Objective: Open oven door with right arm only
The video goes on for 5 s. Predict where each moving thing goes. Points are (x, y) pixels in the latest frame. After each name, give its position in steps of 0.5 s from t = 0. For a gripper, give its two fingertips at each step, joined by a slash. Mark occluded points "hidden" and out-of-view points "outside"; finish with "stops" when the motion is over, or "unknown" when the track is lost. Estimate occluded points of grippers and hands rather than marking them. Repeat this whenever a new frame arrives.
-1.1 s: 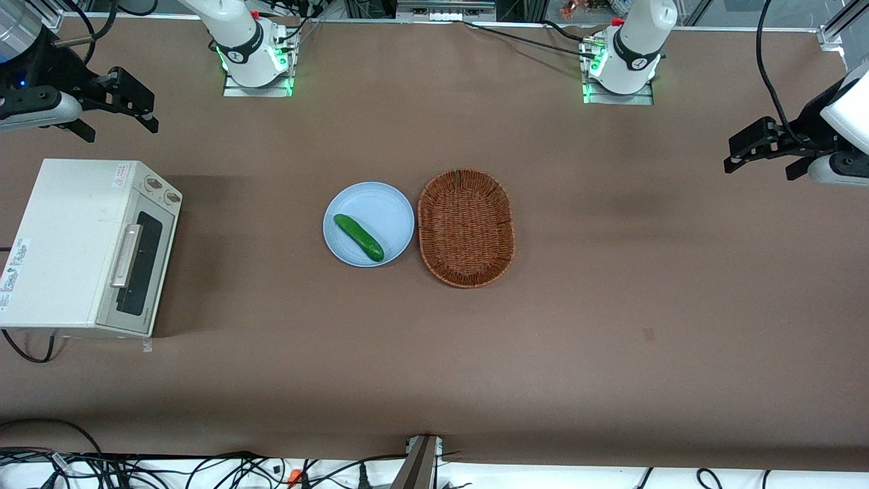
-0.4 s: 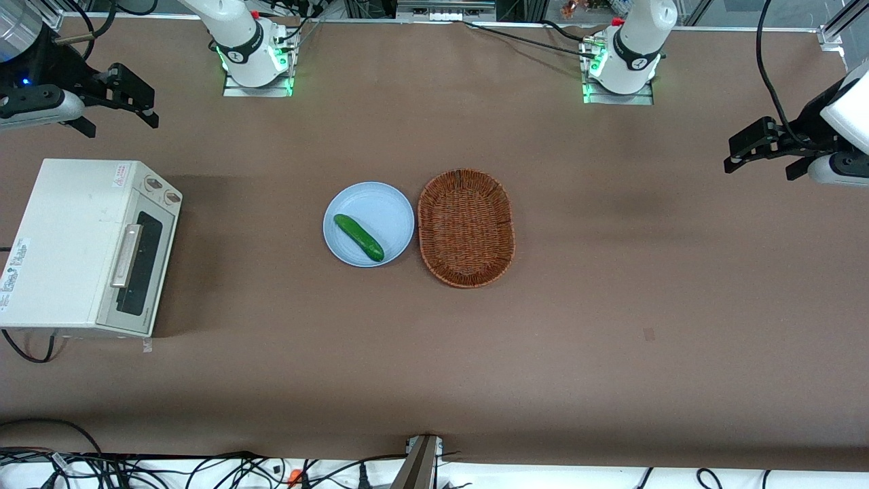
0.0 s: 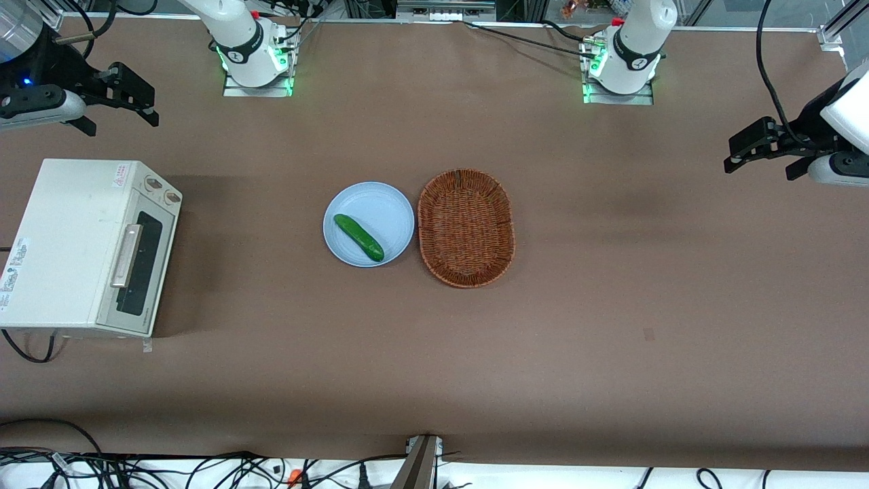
gripper: (97, 132)/(154, 123) (97, 131)/(154, 121) (97, 130)/(154, 121) (97, 130)/(153, 121) (94, 130)/(151, 121) (92, 132)/(149, 123) (90, 149)/(146, 142) (101, 198)/(153, 192) (115, 229)/(140, 226) (130, 255)/(131, 255) (127, 260)/(127, 260)

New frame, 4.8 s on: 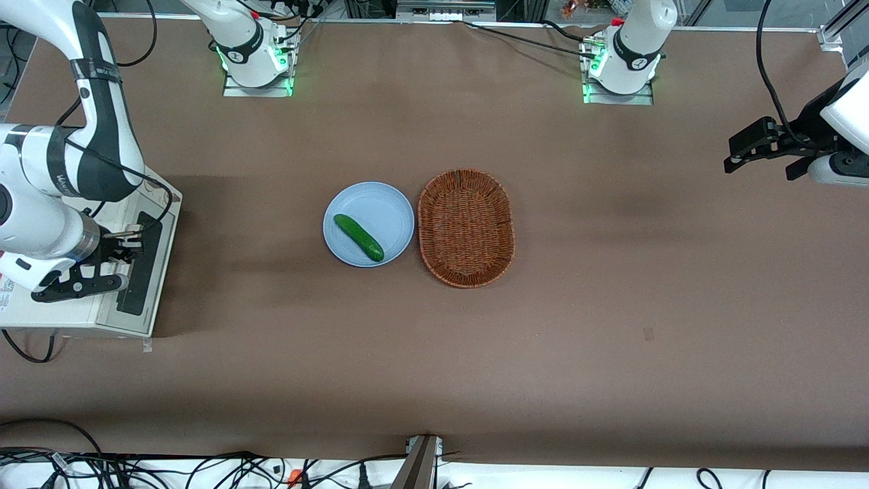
oven door with glass window: (139, 264) (139, 264) (144, 264) (149, 265) (164, 266) (190, 273) stops
gripper: (128, 259)/(128, 259) (126, 259)/(127, 259) (127, 258)/(127, 258) (138, 259)/(139, 259) (178, 265)/(178, 265) (216, 274)/(219, 274) (221, 276)/(230, 277) (169, 235)/(212, 238) (123, 181)/(176, 181) (108, 153)/(162, 150) (116, 152)/(170, 147)

